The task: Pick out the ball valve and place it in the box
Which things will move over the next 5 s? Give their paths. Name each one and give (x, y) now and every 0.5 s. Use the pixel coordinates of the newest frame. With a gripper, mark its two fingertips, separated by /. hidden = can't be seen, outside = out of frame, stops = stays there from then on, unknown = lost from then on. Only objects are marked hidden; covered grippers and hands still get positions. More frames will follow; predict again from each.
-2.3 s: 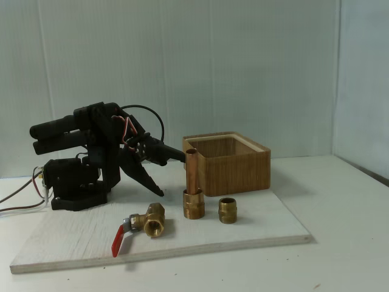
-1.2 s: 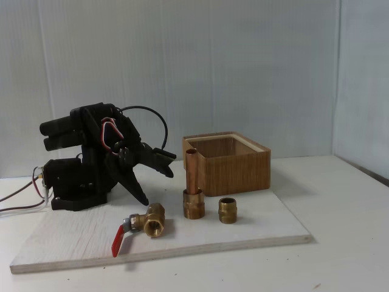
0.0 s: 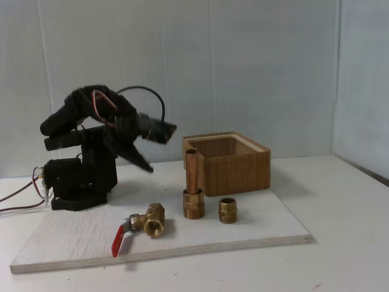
black robot gripper: (152, 172)/(174, 128) (144, 99)/(150, 42) (135, 86)/(155, 36) (128, 120)/(160, 93) (122, 154)/(152, 149) (118, 164)/(140, 169) (120, 166)/(129, 167) (123, 169)/(158, 168) (123, 169)/(176, 143) (124, 179)/(179, 147) (128, 198)/(179, 181)

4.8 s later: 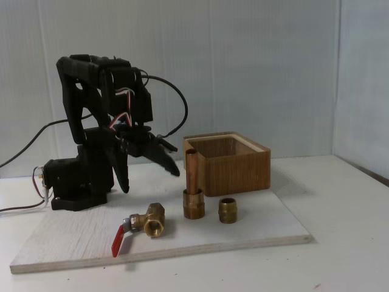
black robot gripper: (126, 192)/(178, 175) (131, 207)/(181, 189) (134, 209)/(184, 186) (137, 214)/(187, 190) (138, 218)/(190, 195) (139, 218)/(190, 197) (139, 219)/(191, 200) (145, 221)/(199, 206) (145, 221)/(192, 214) (145, 221)/(184, 222) (145, 221)/(177, 228)

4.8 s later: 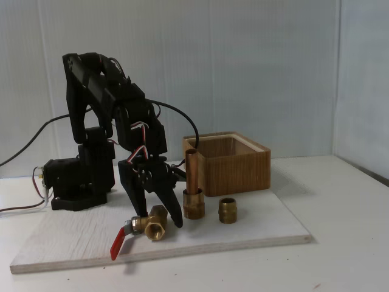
brass ball valve with red handle: (143, 228) (141, 228) (132, 228) (122, 227) (122, 226) (122, 221) (121, 205) (124, 188) (142, 169) (157, 146) (171, 128)
black robot gripper: (145, 221)/(180, 227) (144, 221)/(173, 228) (144, 220)/(166, 229) (143, 219)/(161, 229) (142, 218)/(160, 228) (141, 213)/(159, 224) (140, 194)/(157, 206) (141, 176)/(158, 189) (154, 157)/(174, 168) (164, 136)/(184, 143) (172, 120)/(193, 122)

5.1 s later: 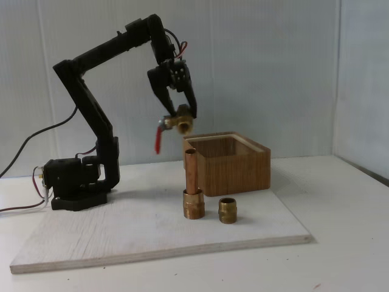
brass ball valve with red handle: (176, 123) (198, 119) (216, 125) (219, 133) (219, 142) (219, 151) (220, 157) hidden hidden hidden hidden
black robot gripper: (174, 116)/(195, 118) (193, 111)/(213, 113) (210, 118)/(229, 117) (214, 126)/(232, 126) (215, 135)/(233, 135) (216, 144)/(233, 145) (216, 147)/(234, 148) (217, 148)/(241, 145) (209, 125)/(223, 122) (193, 105)/(196, 102) (156, 103)/(159, 99)

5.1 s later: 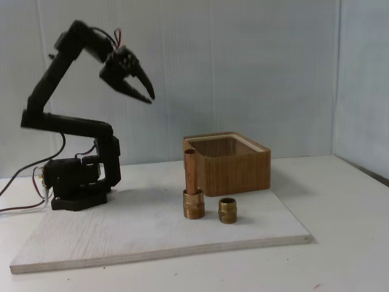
black robot gripper: (151, 102)/(154, 99) (162, 134)/(164, 131) (166, 164)/(169, 161) (178, 101)/(178, 97) (190, 38)/(187, 33) (143, 20)/(138, 18) (100, 6)/(95, 7) (81, 8)/(76, 10) (79, 8)/(74, 11) (76, 9)/(70, 12) (75, 9)/(70, 12)

